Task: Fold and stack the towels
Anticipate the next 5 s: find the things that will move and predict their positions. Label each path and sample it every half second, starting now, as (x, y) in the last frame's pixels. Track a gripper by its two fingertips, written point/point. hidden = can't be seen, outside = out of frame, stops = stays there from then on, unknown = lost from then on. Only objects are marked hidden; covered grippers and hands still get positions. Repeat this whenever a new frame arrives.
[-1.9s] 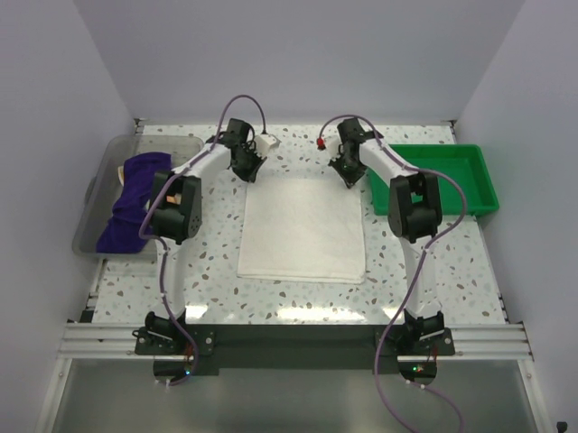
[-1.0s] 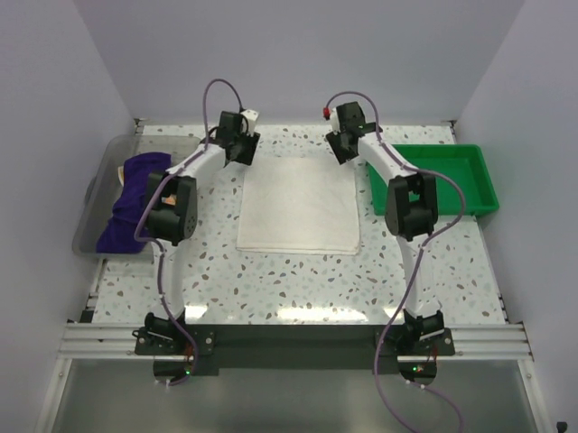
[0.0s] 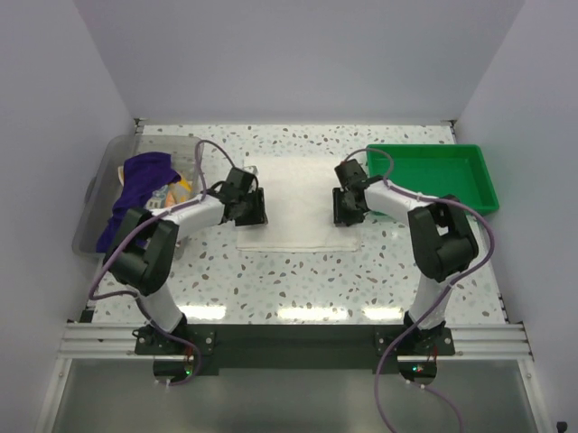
robot's left gripper: (254, 223)/(267, 221) (246, 220)/(263, 218) (241, 231)/(256, 229) (241, 234)/(256, 232) (239, 239)/(254, 236) (239, 239)/(254, 238) (238, 240)/(254, 238) (241, 241)/(251, 240) (246, 241)/(252, 240) (248, 237)/(254, 237) (251, 240)/(251, 240)
robot's right gripper: (337, 224)/(347, 224) (347, 218)/(358, 219) (358, 225)/(366, 226) (361, 233)/(363, 233) (361, 229)/(363, 229) (359, 228)/(363, 228) (361, 231)/(362, 232) (360, 224)/(362, 224) stops

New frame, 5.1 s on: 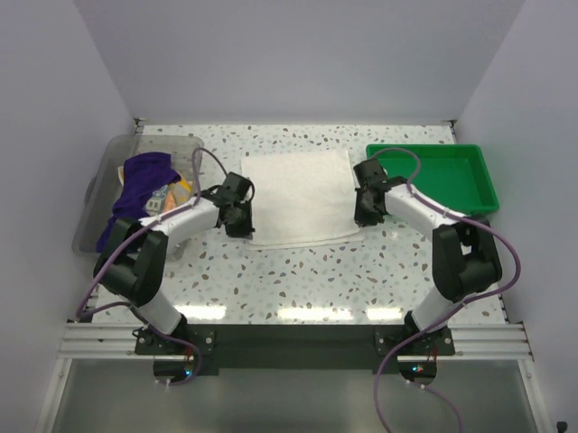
white towel: (301, 199) (303, 201) (301, 203) (301, 203) (301, 201) (301, 200) (303, 201) (301, 212) (298, 232) stops
robot's left gripper: (250, 236)/(250, 236) (247, 232)/(247, 232) (250, 248)/(250, 248) (250, 230)/(250, 230) (249, 243)/(249, 243) (242, 242)/(251, 241) (241, 209)/(255, 207) (251, 226)/(261, 225) (234, 236)/(252, 236) (233, 175)/(251, 186) (241, 173)/(256, 186)
robot's right gripper: (361, 224)/(362, 224) (370, 223)/(371, 224) (365, 240)/(366, 240) (365, 218)/(366, 218) (366, 236)/(367, 236) (364, 235)/(371, 236) (353, 200)/(362, 201) (338, 225)/(346, 226) (341, 238)/(352, 235) (331, 181)/(342, 170) (335, 184)/(343, 172)

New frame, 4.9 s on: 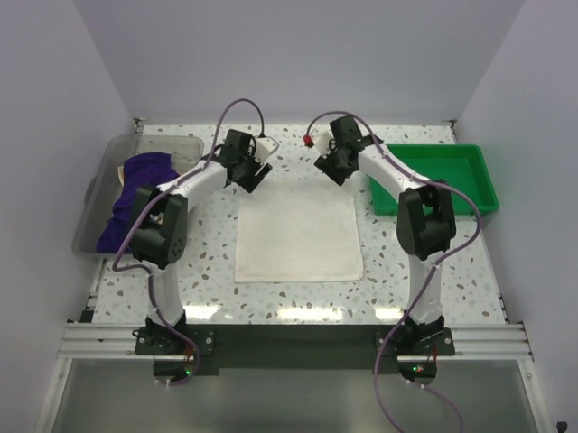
white towel: (298, 232) (298, 231) (298, 228) (298, 227) (295, 225) (295, 214) (295, 178) (295, 186) (296, 204) (297, 221) (296, 218)
robot's left gripper: (240, 171)/(255, 185) (248, 179)/(256, 188) (244, 175)/(255, 185) (243, 173)/(255, 184) (249, 177)/(251, 179) (245, 174)/(246, 174) (239, 136)/(240, 136) (227, 153)/(228, 154) (240, 158)/(241, 159) (243, 178)/(244, 178) (246, 168)/(246, 168)
robot's right gripper: (335, 181)/(344, 169) (332, 189)/(340, 179) (337, 186)/(342, 179) (337, 185)/(340, 181) (338, 183)/(338, 183) (337, 167)/(337, 166) (346, 134)/(347, 134) (361, 167)/(361, 166) (363, 168)/(364, 167) (342, 182)/(342, 181) (345, 172)/(345, 171)

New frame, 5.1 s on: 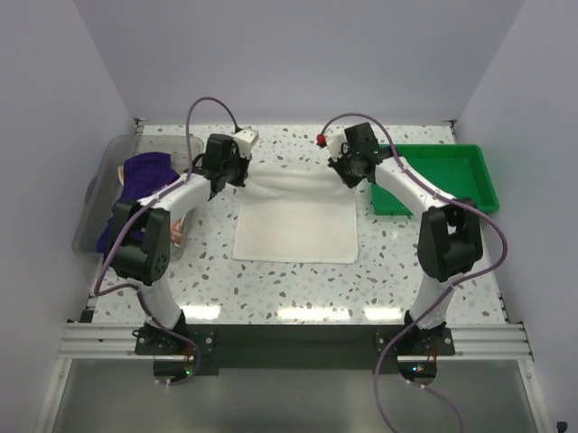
white towel: (296, 217) (296, 227) (296, 229) (296, 232) (296, 234) stops
robot's left gripper: (245, 174)/(245, 174) (242, 197)/(242, 197) (242, 201)/(242, 201) (240, 206)/(241, 206) (243, 219)/(243, 219) (243, 223)/(244, 223) (233, 227)/(240, 228) (218, 224)/(242, 225) (246, 228)/(260, 230) (245, 245)/(255, 246) (243, 224)/(260, 224)
robot's right gripper: (345, 180)/(346, 180) (347, 202)/(348, 202) (350, 210)/(350, 210) (348, 219)/(349, 219) (349, 233)/(350, 233) (347, 241)/(348, 240) (347, 246)/(354, 244) (343, 263)/(352, 260) (336, 252)/(348, 250) (350, 260)/(358, 261) (349, 211)/(354, 211)

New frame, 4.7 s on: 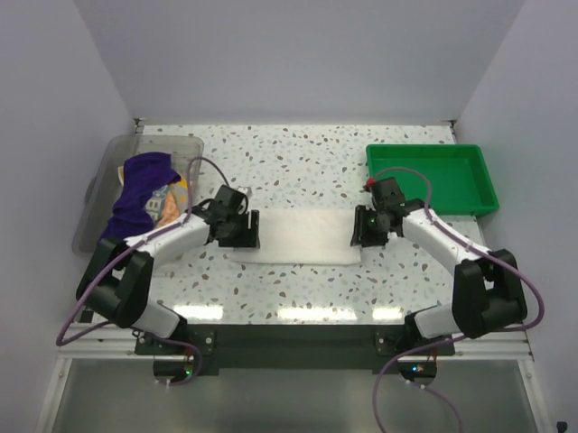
white towel: (297, 236) (297, 236) (295, 229) (290, 226) (285, 225) (285, 225) (285, 225) (285, 225) (284, 225) (285, 225) (289, 221)
robot's left gripper: (239, 245)/(259, 245) (245, 218)/(259, 217) (240, 216)/(255, 214) (243, 196)/(270, 200) (326, 219)/(343, 237) (336, 234)/(350, 248) (335, 238)/(347, 249) (333, 241)/(333, 242) (332, 239)/(332, 239) (334, 239)/(334, 239) (318, 212)/(342, 229)
robot's right gripper: (352, 244)/(361, 245) (347, 215)/(349, 215) (343, 209)/(351, 209) (361, 190)/(390, 193) (383, 224)/(412, 236) (377, 228)/(404, 241) (376, 227)/(403, 241) (363, 221)/(385, 239) (332, 215)/(350, 234) (321, 221)/(330, 230) (330, 216)/(331, 217)

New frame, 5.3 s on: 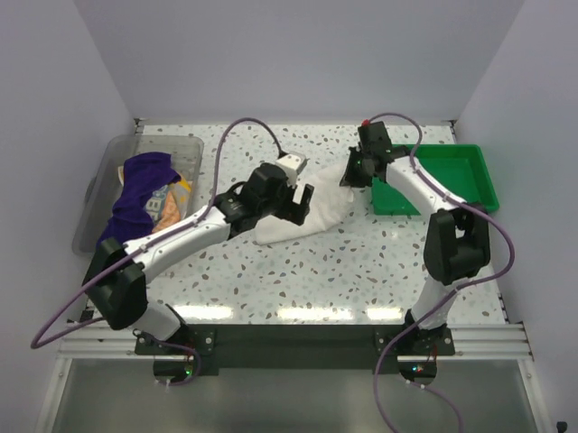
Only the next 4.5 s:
white towel: (303, 204) (353, 187) (377, 182) (393, 180) (409, 178) (418, 180) (421, 181) (425, 181) stops
robot's left gripper: (280, 197)/(308, 210) (228, 215)/(258, 224) (216, 215)/(247, 223) (221, 219)/(250, 228) (225, 218)/(254, 227) (226, 219)/(255, 228) stops
robot's right gripper: (343, 184)/(344, 184) (409, 166)/(410, 166) (433, 167)/(434, 167) (439, 172)/(440, 171) (452, 169)/(453, 169) (456, 170)/(457, 170) (458, 174)/(462, 170) (463, 170)/(476, 164) (434, 171)/(442, 170) (434, 179)/(442, 178)

